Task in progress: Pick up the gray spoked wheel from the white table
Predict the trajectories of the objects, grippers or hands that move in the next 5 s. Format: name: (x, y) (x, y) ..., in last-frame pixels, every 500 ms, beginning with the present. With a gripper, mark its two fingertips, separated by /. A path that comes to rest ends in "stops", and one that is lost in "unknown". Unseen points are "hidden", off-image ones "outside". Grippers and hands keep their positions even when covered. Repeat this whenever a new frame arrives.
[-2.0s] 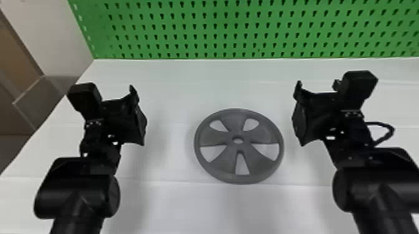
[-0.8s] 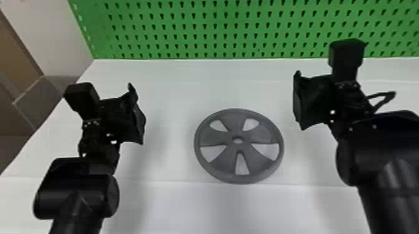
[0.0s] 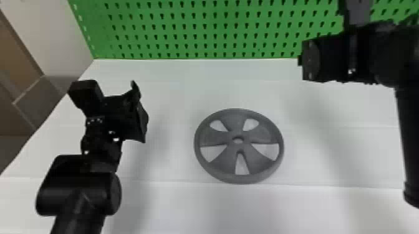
robot's left gripper: (99, 87)/(135, 83) (102, 80)/(139, 78) (107, 75)/(144, 75) (111, 70)/(148, 71) (114, 67)/(151, 70) stops
robot's right gripper: (302, 60)/(337, 56) (292, 72)/(324, 69) (294, 89)/(324, 86) (299, 107)/(328, 104) (298, 119)/(325, 114) (294, 119)/(320, 111) (291, 123)/(316, 114) (294, 122)/(319, 114) (295, 128)/(320, 121) (298, 138)/(326, 134) (305, 140)/(334, 137)

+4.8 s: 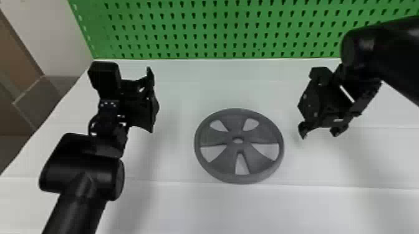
robot's right gripper: (304, 140)/(332, 137) (307, 141)/(336, 138) (293, 148)/(320, 149) (283, 146)/(311, 146) (267, 140)/(295, 143) (265, 140)/(294, 143) (271, 141)/(301, 147) (268, 138)/(297, 146) (266, 142)/(295, 150) (267, 147)/(296, 155) (265, 150)/(293, 158)

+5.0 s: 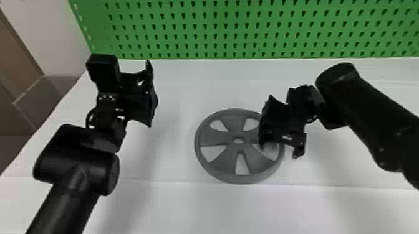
gray spoked wheel: (239, 145) (239, 145) (239, 145) (238, 144) (238, 143) (236, 140) (234, 127) (235, 99) (240, 72) (250, 55) (261, 49)
robot's left gripper: (112, 58)/(149, 62) (113, 59)/(150, 63) (123, 61)/(159, 64) (123, 61)/(159, 64) (123, 62)/(159, 65) (123, 62)/(159, 65) (122, 65)/(158, 68) (119, 67)/(155, 69) (113, 68)/(150, 70) (111, 71)/(147, 71) (112, 72)/(149, 71)
robot's right gripper: (265, 150)/(293, 158) (269, 151)/(289, 157) (271, 150)/(287, 154) (276, 151)/(284, 152) (279, 151)/(282, 152) (279, 148)/(283, 148) (276, 129)/(279, 129) (278, 100)/(281, 100) (280, 78)/(283, 78) (294, 59)/(297, 59) (310, 50)/(314, 50)

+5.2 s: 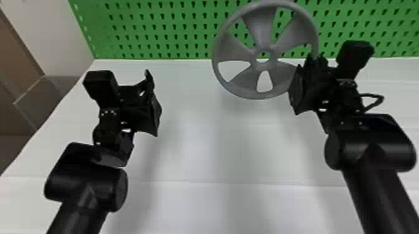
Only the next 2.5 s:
robot's right gripper: (312, 55)/(315, 55) (313, 57)/(316, 57) (314, 60)/(317, 60) stops

